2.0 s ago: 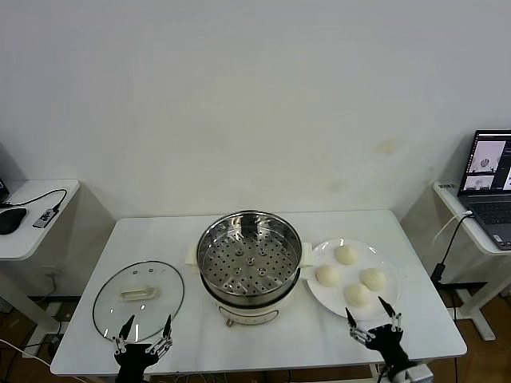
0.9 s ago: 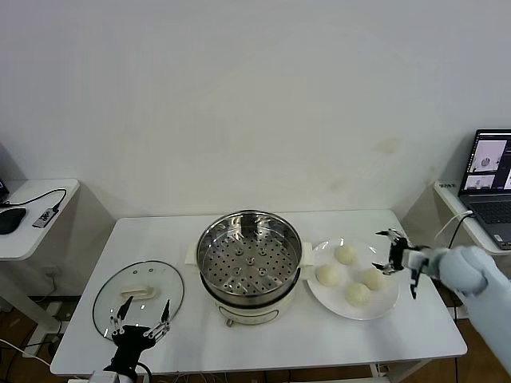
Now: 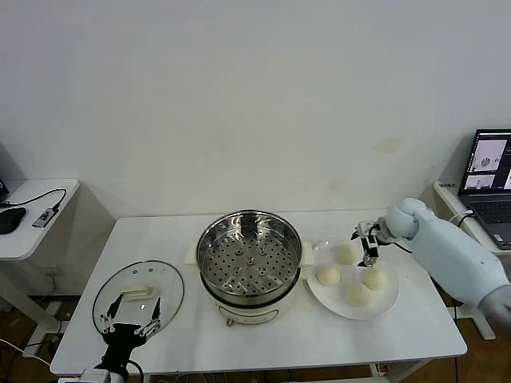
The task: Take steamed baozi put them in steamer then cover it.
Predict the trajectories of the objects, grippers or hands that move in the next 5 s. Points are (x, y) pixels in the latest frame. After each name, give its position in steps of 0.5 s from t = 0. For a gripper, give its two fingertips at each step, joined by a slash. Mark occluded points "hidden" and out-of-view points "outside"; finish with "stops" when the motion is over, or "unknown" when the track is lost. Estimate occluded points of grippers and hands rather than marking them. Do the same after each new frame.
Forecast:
white baozi: (346, 255) (346, 255) (346, 255) (349, 248) (340, 217) (294, 202) (256, 224) (249, 231) (245, 234) stops
robot's right gripper: (351, 243)/(356, 268) (345, 243)/(349, 266) (346, 250)/(349, 265) (350, 239)/(352, 251) (326, 200)/(330, 214) (276, 204)/(284, 218) (248, 223)/(260, 233) (241, 231)/(256, 238) (237, 228)/(261, 237) (258, 206)/(281, 226) (321, 212)/(333, 241)

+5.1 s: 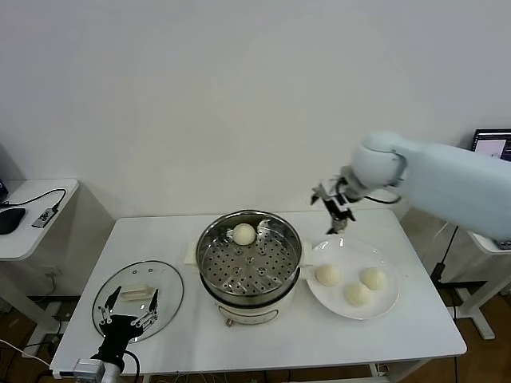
white baozi: (327, 275) (327, 275) (327, 275) (327, 275) (327, 275) (327, 275) (332, 265) (328, 233) (288, 214) (238, 231) (224, 247)
robot's left gripper: (119, 286)/(155, 290) (114, 285)/(151, 289) (110, 285)/(147, 288) (109, 285)/(147, 288) (107, 285)/(145, 288) (106, 284)/(144, 287) (107, 280)/(144, 284) (109, 277)/(147, 280) (107, 276)/(145, 280) (103, 278)/(141, 281) (103, 279)/(141, 281)
robot's right gripper: (327, 216)/(338, 245) (341, 245)/(351, 273) (333, 255)/(344, 281) (328, 260)/(338, 286) (329, 268)/(337, 290) (329, 271)/(335, 289) (335, 258)/(340, 274) (331, 212)/(336, 229) (278, 206)/(281, 224) (236, 230)/(237, 248) (225, 245)/(225, 262)

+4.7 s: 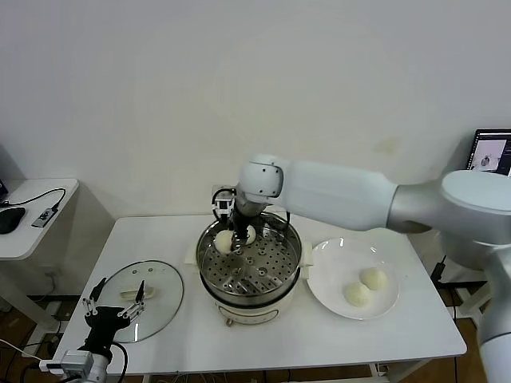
white baozi: (227, 242) (223, 250) (220, 255) stops
white baozi: (357, 294) (357, 294) (357, 294) (357, 294) (357, 294) (357, 294) (357, 294) (357, 294) (356, 287) (349, 258) (314, 220)
robot's right gripper: (229, 238)/(230, 255) (225, 247)/(225, 265) (236, 233)/(238, 262) (294, 227)/(303, 257) (347, 250)/(358, 280) (363, 271)/(374, 300) (358, 282)/(368, 310) (351, 286)/(359, 309) (354, 284)/(360, 303) (346, 244)/(352, 264) (300, 208)/(309, 228)

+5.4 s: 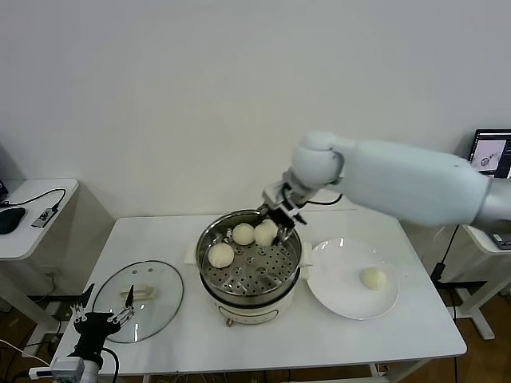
white baozi: (267, 234) (253, 256) (243, 273) stops
white baozi: (373, 278) (373, 278) (373, 278) (373, 278) (373, 278) (373, 278) (373, 278) (373, 278) (373, 278) (373, 278) (367, 259)
robot's right gripper: (254, 234)/(268, 252) (237, 258)/(255, 271) (231, 274)/(252, 284) (229, 269)/(258, 282) (258, 236)/(281, 260) (336, 229)/(347, 259) (379, 253)/(386, 282) (380, 263)/(386, 290) (373, 267)/(378, 292) (373, 273)/(376, 290) (372, 258)/(375, 274)

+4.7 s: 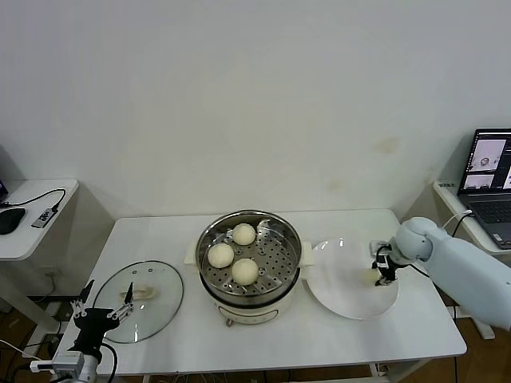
white baozi: (373, 277) (363, 247) (311, 214) (277, 230) (266, 243) (267, 248) stops
robot's left gripper: (91, 280)/(130, 282) (92, 276)/(131, 279) (94, 274)/(133, 277) (92, 277)/(131, 278) (91, 278)/(130, 280) (91, 278)/(130, 279) (93, 278)/(131, 280) (93, 280)/(132, 281) (97, 285)/(135, 287) (68, 290)/(104, 301) (90, 295)/(108, 314)
robot's right gripper: (374, 272)/(376, 287) (361, 239)/(364, 255) (309, 208)/(311, 225) (269, 223)/(271, 240) (268, 239)/(269, 255) (269, 240)/(271, 260) (274, 227)/(275, 256) (273, 214)/(266, 244) (295, 201)/(274, 228) (375, 225)/(341, 237) (430, 263)/(392, 262)

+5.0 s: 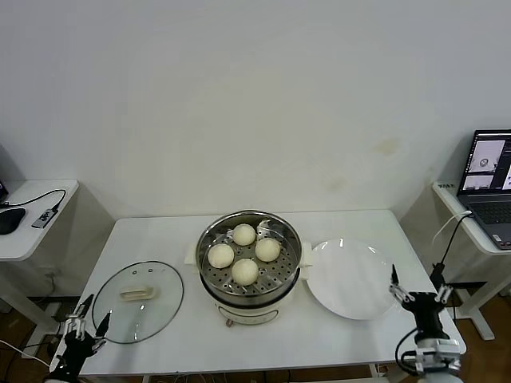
glass lid with cream handle: (138, 302) (138, 302) (138, 302) (138, 302) (138, 302) (135, 302) (123, 295) (103, 263) (148, 242) (192, 243) (226, 245)
robot's left gripper: (90, 295)/(108, 314) (117, 286)/(126, 306) (123, 274)/(131, 293) (126, 266)/(134, 285) (129, 267)/(135, 281) (132, 275)/(133, 277) (118, 267)/(119, 269) (95, 234)/(96, 236) (133, 207)/(135, 209) (191, 210)/(192, 213) (220, 211)/(220, 213)
robot's right gripper: (430, 263)/(392, 262) (444, 286)/(405, 281) (440, 294)/(402, 290) (436, 298)/(397, 294) (433, 300)/(395, 296) (430, 298)/(392, 295) (424, 295)/(386, 292) (416, 294)/(379, 293) (406, 295)/(369, 296) (397, 295)/(362, 297) (391, 297)/(356, 298)

